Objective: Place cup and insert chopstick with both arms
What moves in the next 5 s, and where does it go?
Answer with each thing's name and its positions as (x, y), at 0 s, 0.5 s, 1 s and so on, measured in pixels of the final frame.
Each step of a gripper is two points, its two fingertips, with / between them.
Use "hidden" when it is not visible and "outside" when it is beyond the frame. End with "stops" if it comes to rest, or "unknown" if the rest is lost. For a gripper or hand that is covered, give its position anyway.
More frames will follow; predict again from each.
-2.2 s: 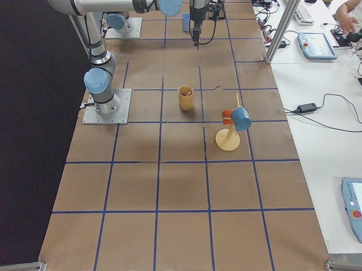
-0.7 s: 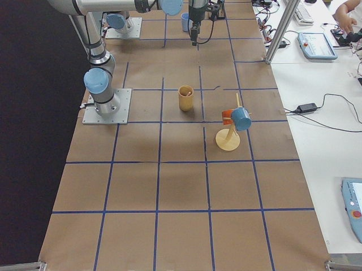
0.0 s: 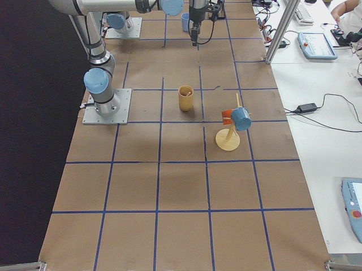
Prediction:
light blue cup: (186, 22) (186, 22) (186, 22) (186, 22) (186, 22) (186, 22) (186, 22) (186, 22) (186, 22) (188, 22) (194, 24)
left gripper (near arm): (195, 46)/(194, 34) (195, 46)/(194, 34) (195, 46)/(194, 34) (195, 46)/(194, 34) (195, 46)/(194, 34) (199, 52)/(194, 40) (201, 61)/(191, 51) (201, 75)/(185, 66) (203, 82)/(185, 79) (203, 90)/(184, 89) (200, 96)/(181, 94)

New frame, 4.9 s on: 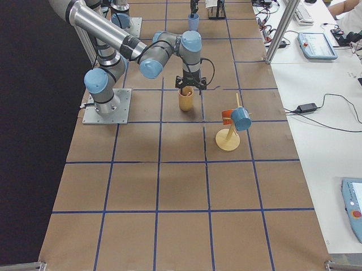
light blue cup: (193, 23) (198, 33) (198, 43) (198, 49) (198, 52) hidden hidden hidden hidden (197, 54) (197, 54)
pink chopstick: (186, 99) (186, 99) (186, 99) (187, 99) (189, 99) (192, 95) (195, 88) (198, 81) (202, 66) (206, 49) (203, 45)
tan wooden holder cup: (186, 98) (186, 98) (186, 98) (187, 98) (189, 97) (191, 96) (193, 96) stops
left gripper (near arm): (200, 95)/(181, 94) (196, 99)/(180, 97) (194, 99)/(182, 97) (192, 98)/(184, 97) (191, 97)/(187, 97) (192, 93)/(190, 93) (195, 86)/(192, 86) (197, 80)/(195, 80) (200, 65)/(198, 65) (203, 46)/(201, 46) (201, 42)/(199, 42)
right gripper (far arm): (192, 17)/(194, 15) (197, 26)/(198, 24) (198, 37)/(199, 34) (198, 42)/(199, 40) (197, 45)/(199, 42) outside outside outside outside outside outside

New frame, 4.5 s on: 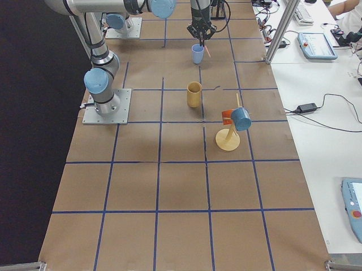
pink chopstick: (206, 49) (203, 45) (200, 41) (199, 41) (198, 44) (198, 47) (199, 50) stops
left gripper (near arm): (203, 46)/(201, 46) (201, 42)/(199, 42) (199, 38)/(196, 38) (198, 38)/(196, 38) (198, 40)/(194, 39) (197, 42)/(193, 41) (202, 40)/(191, 37) (207, 37)/(192, 32) (205, 36)/(195, 28) (201, 38)/(195, 28) (195, 43)/(193, 32)

